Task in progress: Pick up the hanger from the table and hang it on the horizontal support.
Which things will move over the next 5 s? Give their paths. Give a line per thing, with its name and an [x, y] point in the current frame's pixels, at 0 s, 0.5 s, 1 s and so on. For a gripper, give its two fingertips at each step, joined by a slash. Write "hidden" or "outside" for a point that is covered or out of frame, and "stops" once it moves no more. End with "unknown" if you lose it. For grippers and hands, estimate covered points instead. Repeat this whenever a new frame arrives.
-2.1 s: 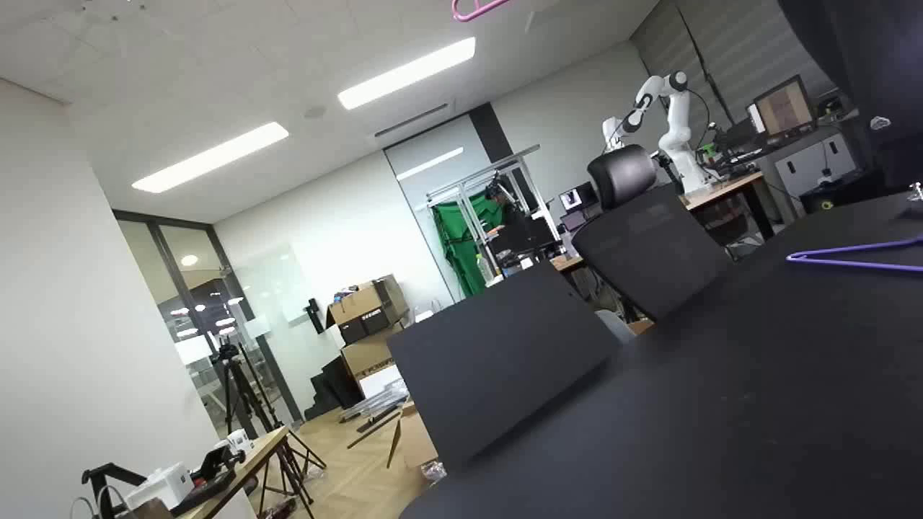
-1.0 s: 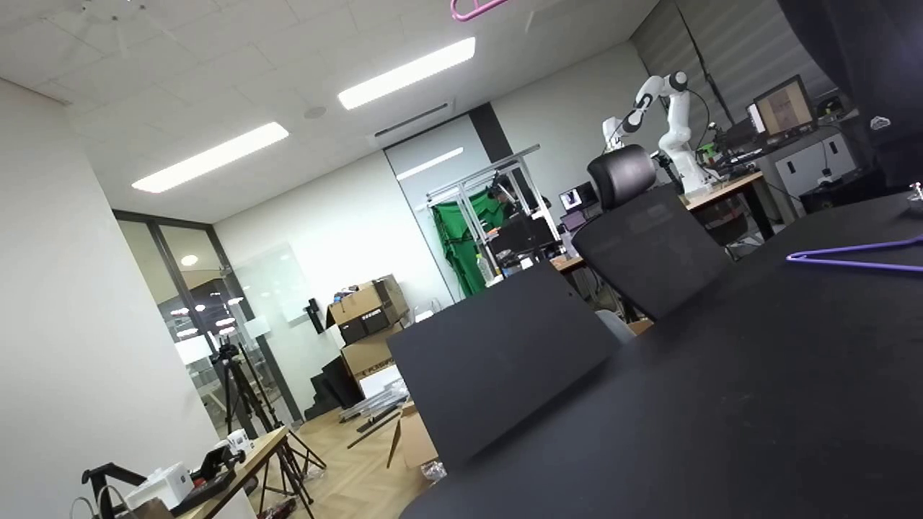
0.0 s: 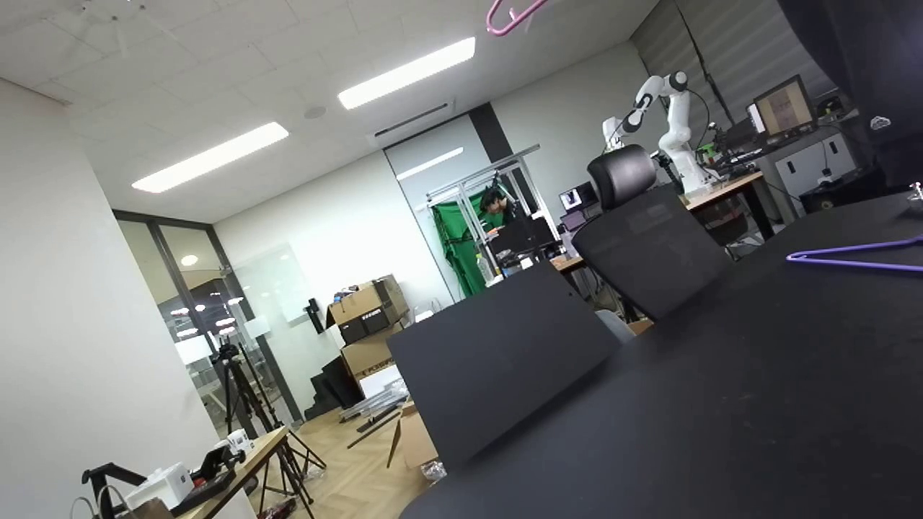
pink hanger: [515, 14] [519, 16] [544, 15] [570, 13] hidden hidden [598, 6] [581, 10] [563, 14] [545, 17] [532, 16]
robot gripper: outside outside outside outside outside outside [890, 99]/[920, 94] [883, 172]/[917, 169] [885, 218]/[912, 224] [887, 265]/[907, 279] [892, 259]/[911, 271]

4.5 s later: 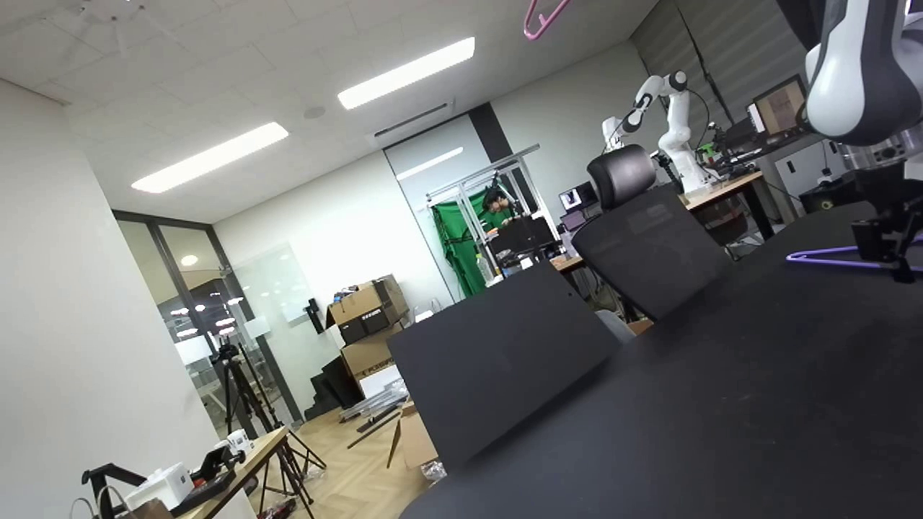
purple hanger: [874, 257] [866, 256] [858, 256] [849, 239] [840, 168] [824, 130] [773, 75] [729, 33] [711, 24] [714, 23] hidden
pink hanger: [544, 17] [531, 16] [519, 14] [512, 14] [533, 17] [560, 19] hidden hidden [583, 10] [554, 15] [539, 15]
robot gripper: [887, 268]/[907, 283] [892, 258]/[912, 270] [897, 249]/[916, 258] [898, 220]/[916, 228] [886, 133]/[901, 139] [887, 94]/[900, 98] outside outside outside outside outside

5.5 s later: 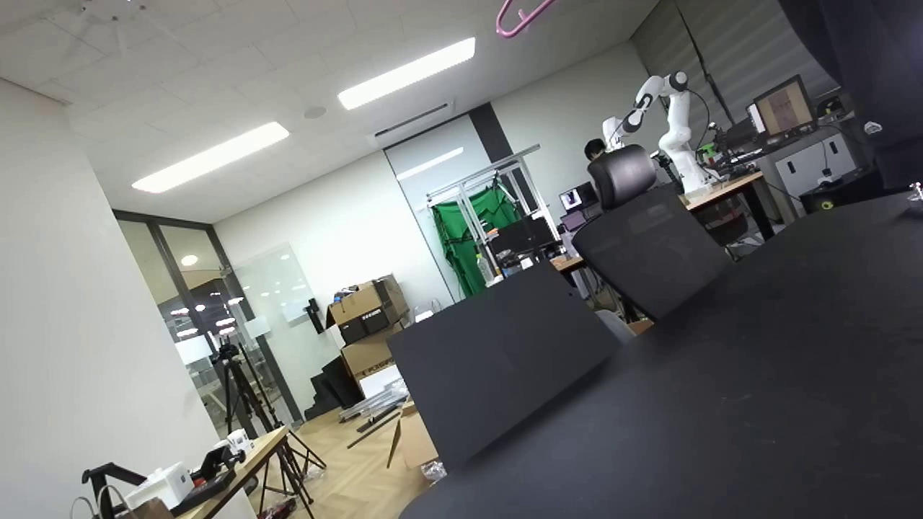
purple hanger: hidden hidden hidden hidden hidden hidden hidden hidden [609, 0] [614, 0] [637, 6]
pink hanger: [522, 16] [527, 17] [529, 18] [530, 19] [526, 18] [520, 16] [513, 15] [505, 15] [501, 16] [504, 16] [511, 18]

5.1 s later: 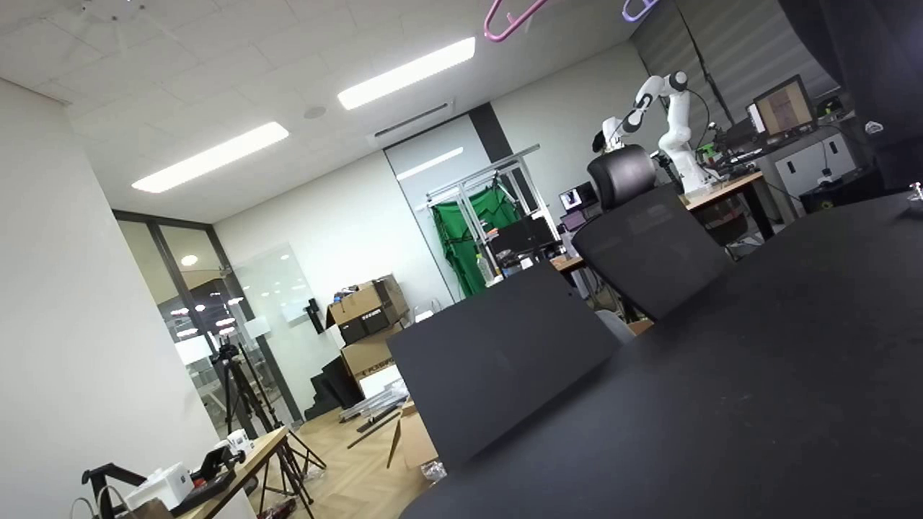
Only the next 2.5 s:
purple hanger: [640, 7] [620, 6] stops

